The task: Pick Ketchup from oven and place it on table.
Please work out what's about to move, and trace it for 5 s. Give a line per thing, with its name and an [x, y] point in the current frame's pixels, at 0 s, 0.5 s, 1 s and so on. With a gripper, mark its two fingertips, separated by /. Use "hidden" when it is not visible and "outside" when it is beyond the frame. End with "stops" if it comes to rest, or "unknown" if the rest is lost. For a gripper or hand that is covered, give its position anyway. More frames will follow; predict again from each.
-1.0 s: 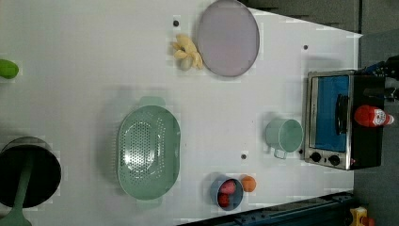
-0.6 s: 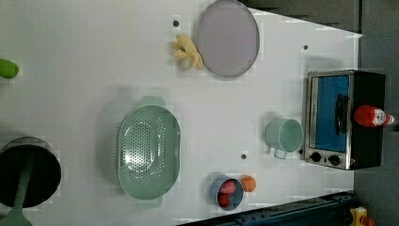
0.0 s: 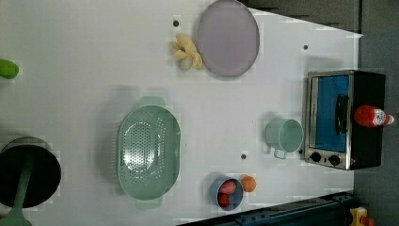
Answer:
red ketchup bottle: [372, 116] [372, 116] [372, 116] [373, 117] [374, 117] [385, 117] hidden [339, 88] [302, 103] [274, 117] [265, 119]
black robot gripper: outside outside [383, 108]/[380, 130] [376, 106]/[374, 129] [373, 105]/[372, 129] [387, 106]/[385, 129] outside [329, 84]/[348, 108] [294, 99]/[310, 118] [266, 113]/[282, 128] [257, 112]/[272, 129]

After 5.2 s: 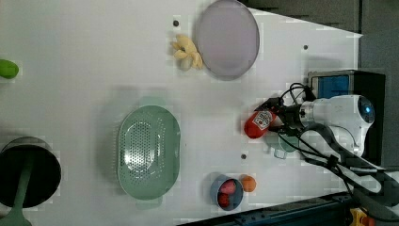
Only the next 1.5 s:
black robot gripper: [254, 111]/[269, 129] [273, 106]/[284, 128] [346, 77]/[355, 109] outside

